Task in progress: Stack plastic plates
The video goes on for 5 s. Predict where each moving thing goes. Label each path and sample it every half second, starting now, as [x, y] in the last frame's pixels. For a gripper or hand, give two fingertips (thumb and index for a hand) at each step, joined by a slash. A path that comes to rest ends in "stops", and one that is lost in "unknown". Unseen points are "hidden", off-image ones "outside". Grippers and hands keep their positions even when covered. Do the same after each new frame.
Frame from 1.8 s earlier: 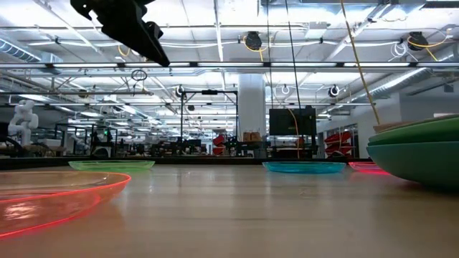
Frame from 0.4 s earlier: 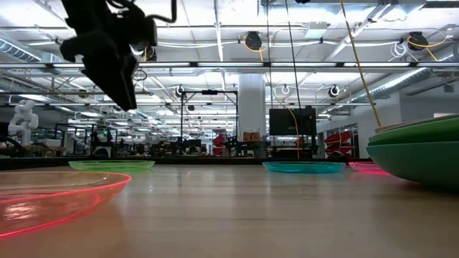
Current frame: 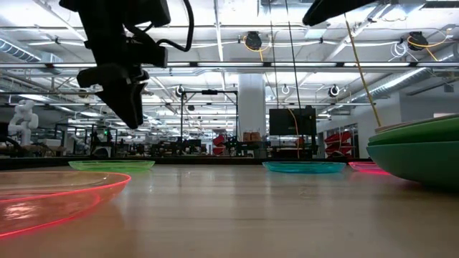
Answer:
translucent green plate: [112, 166] [112, 166] [112, 166] [112, 166] [112, 166] [112, 166] [117, 166] [137, 159] [140, 167] stops
passerby's hand: outside outside outside outside [257, 144]/[260, 151] [317, 131]/[321, 137] [349, 146]/[352, 154] [409, 118]/[416, 121] [423, 112]/[427, 116] outside outside
robot's left gripper: [141, 125]/[135, 128] [134, 150]/[127, 156] [127, 157]/[121, 161] [125, 164]/[121, 169] [128, 165]/[124, 170] [129, 166]/[125, 170] [126, 167]/[125, 169] [148, 140]/[147, 140] [169, 95]/[167, 95] [154, 49]/[152, 50] [144, 2]/[143, 1]
robot's right gripper: [308, 21]/[304, 21] [304, 16]/[302, 20] [306, 16]/[303, 20] [306, 17]/[303, 20] [306, 16]/[303, 20] [306, 16]/[303, 20] [306, 16]/[303, 20] [304, 10]/[302, 14] [300, 10]/[298, 16] [230, 39]/[231, 40] [182, 80]/[185, 82]

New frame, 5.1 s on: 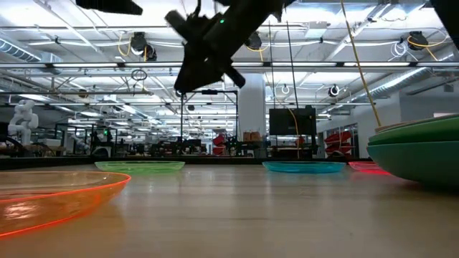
translucent green plate: [140, 167] [140, 167] [137, 167] [134, 167] [134, 164] [143, 149] [166, 122] [248, 64] [338, 84] [429, 104] [433, 116]
robot's left gripper: [142, 11]/[141, 11] [133, 8]/[132, 7] [132, 8]/[131, 8] [132, 7]/[131, 6] [132, 7]/[131, 7] [133, 5]/[132, 5] outside outside outside stops
robot's right gripper: [175, 87]/[180, 91] [173, 141]/[187, 147] [169, 160]/[183, 165] [167, 163]/[181, 168] [170, 164]/[175, 166] [171, 155]/[171, 156] [193, 110]/[193, 110] [270, 47]/[271, 47] [380, 17]/[380, 17] [422, 82]/[422, 82] [432, 120]/[431, 122]

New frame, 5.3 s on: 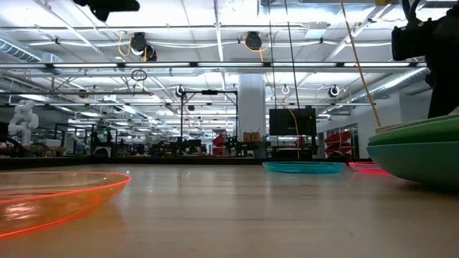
translucent orange plate: [39, 199] [39, 199] [39, 199] [39, 199] [39, 199] [39, 199] [39, 199] [37, 201] [45, 192] [82, 163] [136, 122]
robot's left gripper: [139, 8]/[138, 6] [140, 63]/[139, 61] [95, 107]/[92, 104] [75, 139]/[50, 127] [58, 163]/[24, 154] [57, 173]/[22, 166] [57, 180]/[22, 173] [54, 179]/[39, 176] [57, 175]/[57, 175] [109, 130]/[109, 130] [160, 95]/[160, 95]
robot's right gripper: [429, 119]/[429, 122] [389, 89]/[391, 95] [350, 56]/[351, 64] [349, 55]/[350, 63] [349, 56]/[350, 64] [349, 56]/[350, 64] [349, 56]/[350, 64] [349, 56]/[350, 64] [349, 56]/[350, 63] [342, 46]/[343, 55] [296, 41]/[301, 52]

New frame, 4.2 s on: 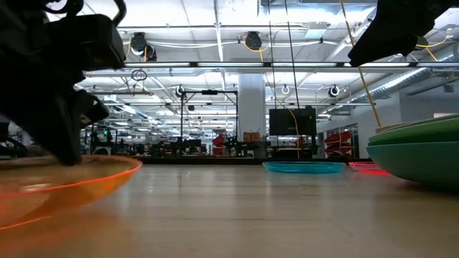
translucent orange plate: [49, 188] [103, 147] [158, 106] [196, 85] [209, 94] [218, 86] [224, 106] [223, 168] stops
robot's left gripper: [71, 159]/[70, 159] [133, 116]/[133, 116] [179, 72]/[179, 72] [188, 69]/[188, 69] [196, 70]/[196, 70] [206, 59]/[206, 59] [205, 60]/[206, 58] [195, 87]/[194, 86] [196, 136]/[195, 138] [181, 145]/[179, 148] [177, 154]/[174, 157]
robot's right gripper: [349, 56]/[350, 63] [327, 40]/[329, 50] [281, 55]/[288, 66] [255, 68]/[262, 81] [251, 73]/[259, 85] [249, 73]/[255, 82] [249, 73]/[251, 76] [254, 81]/[254, 81] [252, 94]/[252, 94] [244, 121]/[244, 121] [261, 139]/[270, 143]

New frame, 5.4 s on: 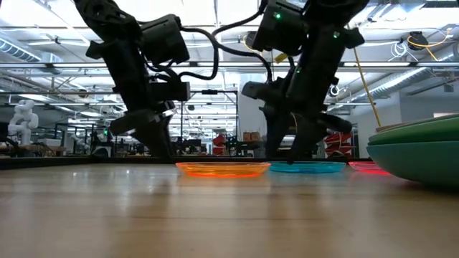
translucent orange plate: [223, 169] [223, 169] [221, 169] [218, 166] [221, 133] [256, 62] [377, 14] [437, 47] hidden hidden hidden
robot's left gripper: [171, 157]/[169, 160] [156, 123]/[153, 125] [167, 47]/[167, 47] [158, 40]/[158, 39] [158, 38]/[158, 37] [158, 39]/[158, 37] [158, 39]/[158, 37] [157, 41]/[158, 38] [159, 34]/[159, 31] [168, 35]/[169, 31] [210, 51]/[211, 47]
robot's right gripper: [268, 158]/[286, 164] [257, 169]/[274, 174] [256, 167]/[263, 170] [258, 165]/[258, 165] [252, 131]/[252, 131] [265, 63]/[265, 63] [388, 26]/[388, 26] outside [456, 83]/[455, 84] [398, 73]/[398, 77] [332, 9]/[331, 14]

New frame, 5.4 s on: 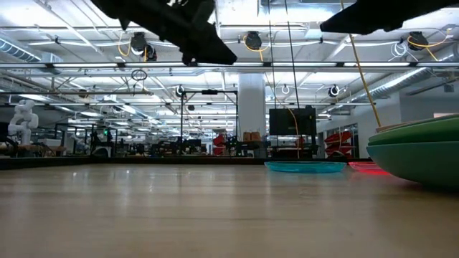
robot's left gripper: [234, 62]/[236, 59] [261, 88]/[264, 86] [277, 130]/[281, 130] [278, 148]/[282, 147] [271, 150]/[276, 150] [268, 153]/[273, 153] [271, 152]/[273, 152] [269, 150]/[276, 149] [263, 158]/[275, 155] [260, 163]/[272, 160] [260, 170]/[272, 168]
robot's right gripper: [323, 24]/[321, 27] [348, 12]/[344, 17] [350, 8]/[347, 13] [350, 11]/[347, 16] [350, 13]/[347, 18] [350, 13]/[347, 18] [350, 14]/[347, 19] stops

